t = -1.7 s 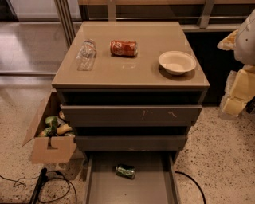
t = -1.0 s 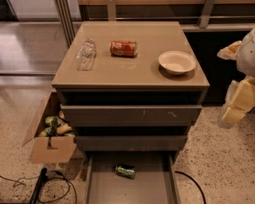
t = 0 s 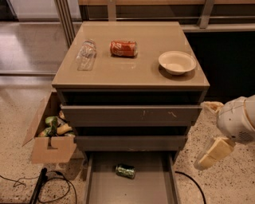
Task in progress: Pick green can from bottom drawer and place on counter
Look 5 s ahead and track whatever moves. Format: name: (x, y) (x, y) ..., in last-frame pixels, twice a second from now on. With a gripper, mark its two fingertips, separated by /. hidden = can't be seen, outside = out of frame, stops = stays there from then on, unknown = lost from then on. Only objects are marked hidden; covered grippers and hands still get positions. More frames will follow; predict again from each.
robot gripper: (201, 104)/(198, 167) (197, 114)/(193, 174) (188, 128)/(182, 184) (178, 143)/(171, 193) (170, 155)/(163, 198) (164, 161)/(157, 201) (160, 162)/(152, 200) (154, 165)/(144, 200) (150, 165)/(140, 197) (148, 161)/(138, 190) (146, 158)/(135, 185)

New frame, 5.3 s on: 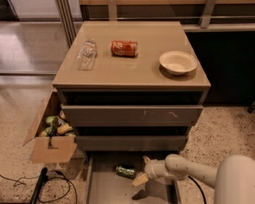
robot gripper: (143, 157)/(133, 184) (137, 154)/(128, 181) (136, 153)/(126, 180) (135, 153)/(125, 180) (134, 155)/(124, 180) (133, 156)/(124, 180) (131, 159)/(124, 179) (129, 161)/(123, 175) (129, 162)/(123, 175) (130, 163)/(124, 176) (130, 164)/(125, 177)

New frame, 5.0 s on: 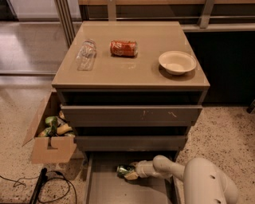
green can: (127, 171) (133, 171) (140, 169) (147, 166) (153, 162) (156, 159) (159, 158) (160, 149) (157, 134) (154, 130) (147, 112)
robot gripper: (130, 164)/(125, 177) (136, 164)/(131, 177) (143, 163)/(139, 177) (150, 159)/(146, 173) (155, 154)/(151, 170) (158, 150)/(155, 167) (161, 148)/(158, 168) (162, 138)/(160, 161) (158, 122)/(159, 147) (155, 117)/(155, 143) (149, 100)/(146, 124)

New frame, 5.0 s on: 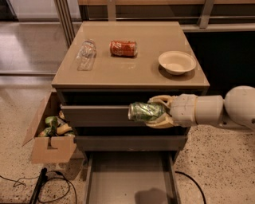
green can: (147, 112) (139, 102) (134, 96) (129, 82) (124, 72) (120, 64) (118, 61) (122, 62) (124, 62) stops
robot gripper: (149, 100)/(146, 124) (141, 91)/(138, 114) (137, 84)/(133, 108) (132, 71)/(128, 94) (127, 60)/(123, 82) (123, 54)/(119, 74) (121, 51)/(117, 70) (126, 52)/(121, 71) (128, 53)/(123, 72) stops

